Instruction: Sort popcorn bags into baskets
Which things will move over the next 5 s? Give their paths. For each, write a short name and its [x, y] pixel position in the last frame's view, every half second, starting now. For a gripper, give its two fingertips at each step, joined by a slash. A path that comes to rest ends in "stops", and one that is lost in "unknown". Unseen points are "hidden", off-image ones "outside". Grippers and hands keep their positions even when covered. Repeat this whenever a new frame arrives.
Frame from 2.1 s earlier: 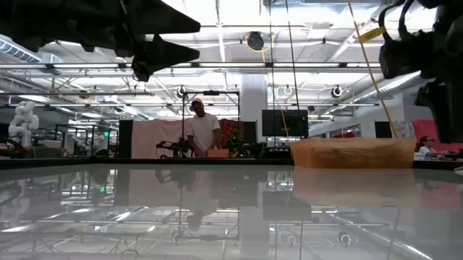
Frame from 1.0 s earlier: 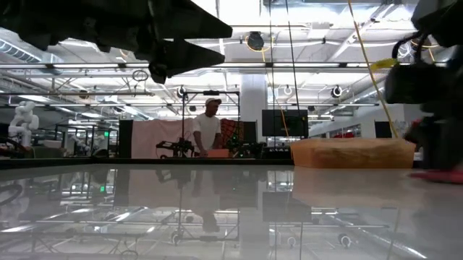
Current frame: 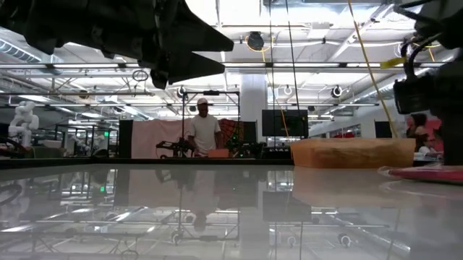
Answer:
red popcorn bag: [443, 173] [408, 137] [325, 114] [300, 119] [289, 115] [258, 88] hidden hidden hidden hidden [240, 114]
robot's left gripper: [225, 67]/[233, 45] [226, 77]/[236, 58] [249, 46]/[259, 24] [266, 65]/[274, 50] [285, 86]/[287, 84] [241, 44]/[241, 43] outside outside outside outside [237, 45]/[240, 30]
robot's right gripper: [457, 167]/[459, 177] [374, 128]/[374, 129] [310, 53]/[310, 53] [294, 72]/[294, 72] [290, 75]/[290, 75] [290, 50]/[292, 58] [258, 27]/[259, 42] outside/[248, 8] outside [248, 32]/[248, 33] [268, 124]/[268, 124]

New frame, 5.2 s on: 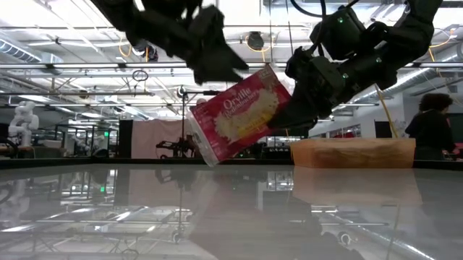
red popcorn bag: [240, 114] [239, 111] [228, 70] [228, 58] [227, 47] [227, 40] [228, 37] [255, 57] [288, 82] [314, 107] [320, 123]
robot's left gripper: [243, 77]/[247, 66] [245, 96]/[246, 94] [228, 59]/[228, 59] [224, 30]/[224, 29] [221, 25]/[221, 23] [221, 23]/[221, 21] [223, 27]/[223, 22] [214, 48]/[222, 36] [215, 61]/[223, 51] [218, 63]/[224, 53] [219, 64]/[224, 54]
robot's right gripper: [269, 125]/[269, 126] [267, 124]/[267, 124] [257, 105]/[258, 109] [248, 63]/[251, 67] [249, 45]/[252, 50] [248, 36]/[249, 43] [249, 39]/[249, 40] [267, 53]/[267, 53] [303, 68]/[303, 69] [324, 93]/[324, 94] [329, 114]/[329, 115]

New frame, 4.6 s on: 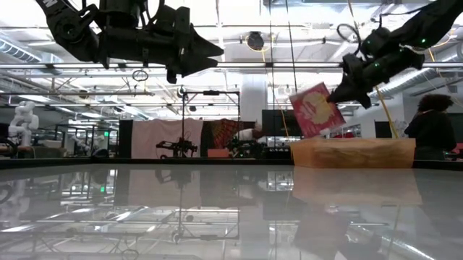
red popcorn bag: [318, 112] [320, 126] hidden hidden hidden hidden hidden hidden hidden hidden hidden
robot's left gripper: [219, 63]/[224, 53] [219, 65]/[224, 55] [219, 63]/[224, 54] [219, 56]/[224, 47] [213, 49]/[215, 44] [200, 65]/[200, 65] [182, 71]/[182, 70] [177, 63]/[177, 62] [174, 58]/[174, 58] stops
robot's right gripper: [327, 99]/[327, 99] [329, 115]/[329, 115] [331, 120]/[334, 123] [324, 115]/[327, 119] [314, 75]/[314, 77] [324, 89]/[324, 89] [336, 86]/[336, 86] [348, 77]/[348, 77] [365, 62]/[365, 62] [364, 70]/[364, 70] [366, 71]/[366, 71]

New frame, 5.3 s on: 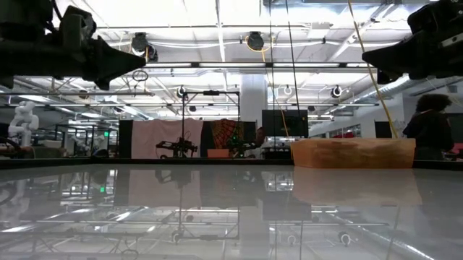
robot's left gripper: [148, 61]/[148, 61] [131, 49]/[131, 49] [115, 59]/[115, 59] [106, 63]/[106, 62] stops

